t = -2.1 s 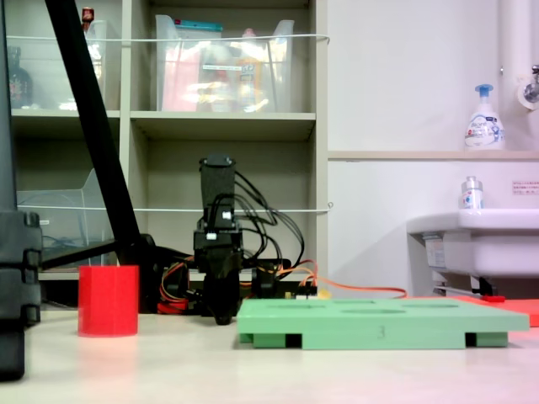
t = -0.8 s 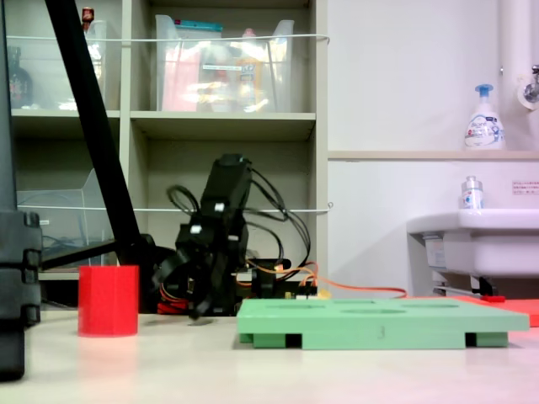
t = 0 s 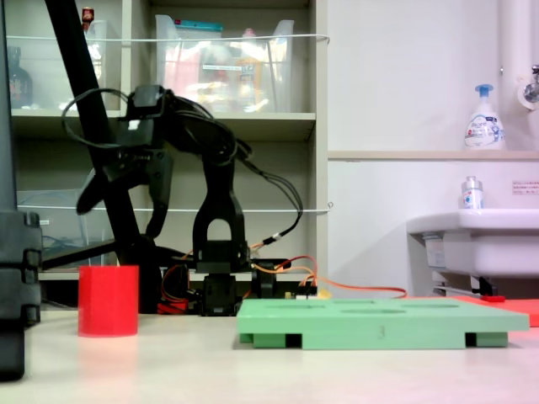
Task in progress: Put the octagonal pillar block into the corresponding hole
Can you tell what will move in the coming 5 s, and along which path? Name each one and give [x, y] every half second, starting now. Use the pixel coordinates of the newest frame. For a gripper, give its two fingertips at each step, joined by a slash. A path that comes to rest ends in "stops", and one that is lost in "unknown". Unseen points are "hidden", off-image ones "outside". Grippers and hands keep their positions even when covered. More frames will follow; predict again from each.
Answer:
red octagonal pillar block: [108, 300] [108, 300] [107, 299] [105, 298] [107, 294] [138, 257] [251, 231] [325, 257] [364, 271] [373, 274] [373, 265]
black robot gripper: [80, 212]/[151, 238] [54, 227]/[141, 268] [59, 246]/[140, 278] [65, 264]/[139, 287] [74, 275]/[142, 291] [114, 238]/[179, 250] [222, 218]/[291, 222] [291, 249]/[364, 245] [328, 270]/[402, 259] [336, 274]/[410, 261] [337, 265]/[409, 251]

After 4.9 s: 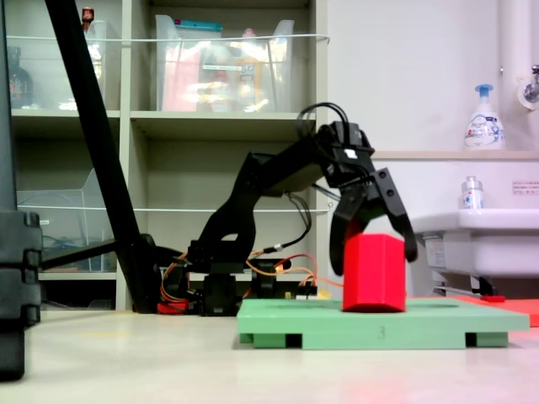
red octagonal pillar block: [375, 274] [365, 233] [361, 259] [357, 274] [365, 274] [373, 275] [377, 281] [380, 292] stops
black robot gripper: [339, 274]/[411, 260] [330, 229]/[399, 215] [327, 253]/[398, 243] [321, 258]/[393, 250] [327, 258]/[401, 248] [335, 258]/[412, 248] [344, 260]/[418, 257] [350, 269]/[422, 270] [309, 273]/[414, 303] [285, 128]/[378, 143] [311, 214]/[403, 232]

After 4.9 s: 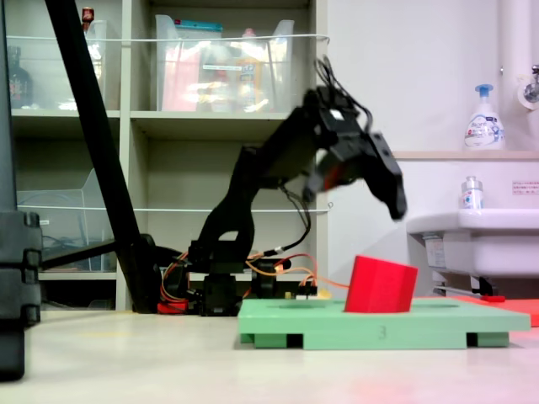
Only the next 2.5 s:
black robot gripper: [307, 200]/[398, 218] [328, 271]/[422, 288] [308, 274]/[404, 294] [328, 49]/[370, 98] [173, 91]/[195, 151] [205, 323]/[211, 323]

